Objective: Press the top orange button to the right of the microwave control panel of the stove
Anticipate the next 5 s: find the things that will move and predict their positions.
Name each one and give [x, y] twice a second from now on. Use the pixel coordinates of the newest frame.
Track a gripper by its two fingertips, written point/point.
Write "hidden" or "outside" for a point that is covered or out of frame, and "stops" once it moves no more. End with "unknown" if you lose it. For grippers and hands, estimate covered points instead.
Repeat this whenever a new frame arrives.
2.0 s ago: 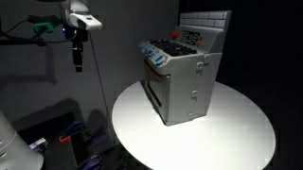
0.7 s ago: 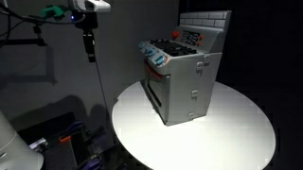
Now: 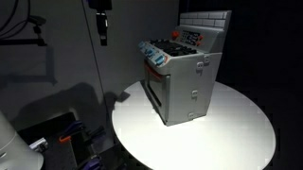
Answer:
gripper: [104, 46]/[104, 41] [121, 37]/[121, 34] [137, 32]/[135, 30] [137, 32]/[136, 30] [138, 32]/[137, 30] [151, 27]/[149, 24] [167, 28]/[164, 25] [182, 33]/[179, 30] [192, 35]/[188, 31] [193, 36]/[189, 32] [194, 38]/[190, 34]

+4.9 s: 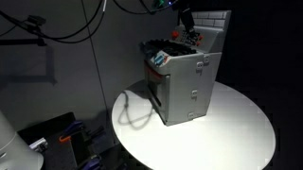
gripper: [193, 37]/[190, 33] [196, 40]/[193, 35] [199, 40]/[195, 35] [200, 40]/[196, 35] [200, 41]/[197, 36] [201, 42]/[198, 37] stops

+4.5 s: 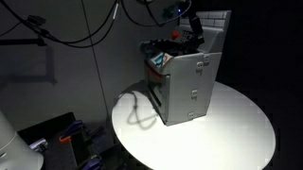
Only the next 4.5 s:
gripper: [202, 43]/[199, 38] [203, 43]/[199, 38] [203, 44]/[200, 38] [204, 44]/[200, 39] [203, 43]/[200, 38] [199, 42]/[196, 37] [186, 41]/[184, 36] [175, 34]/[172, 31] [165, 18]/[161, 19] outside/[155, 1]

